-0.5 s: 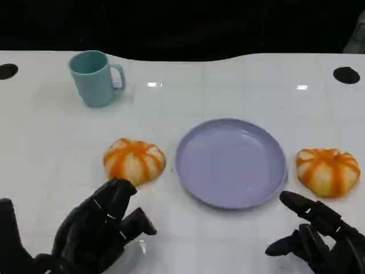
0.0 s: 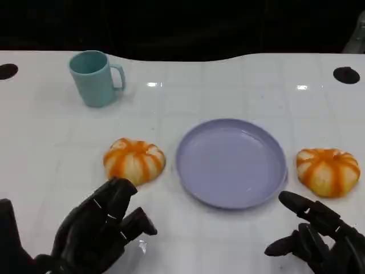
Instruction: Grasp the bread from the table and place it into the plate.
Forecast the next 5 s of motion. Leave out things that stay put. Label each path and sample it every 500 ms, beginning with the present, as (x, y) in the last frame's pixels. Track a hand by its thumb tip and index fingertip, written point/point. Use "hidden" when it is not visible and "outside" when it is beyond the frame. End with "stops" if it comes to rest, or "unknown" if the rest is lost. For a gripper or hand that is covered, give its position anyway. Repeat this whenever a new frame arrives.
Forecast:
orange striped bread roll: (134, 162) (134, 162) (134, 162) (134, 162) (134, 162) (134, 162) (136, 155) (137, 124) (178, 110) (223, 125) (234, 144)
left robot hand: (155, 232)/(135, 191) (153, 217)/(148, 169) (151, 202)/(160, 146) (146, 195)/(160, 141) (144, 190)/(157, 144) (142, 182)/(147, 141) (141, 169)/(144, 138) (145, 140)/(140, 112) (180, 128)/(183, 97) (216, 143)/(230, 112) (225, 158)/(241, 131)

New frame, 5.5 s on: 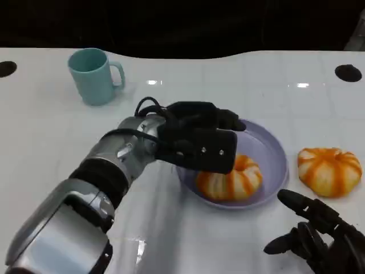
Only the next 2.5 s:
left robot hand: (222, 158)/(244, 127) (224, 138)/(242, 103) (205, 143)/(198, 105) (174, 203)/(157, 160) (160, 233)/(139, 194) (158, 232)/(136, 192)

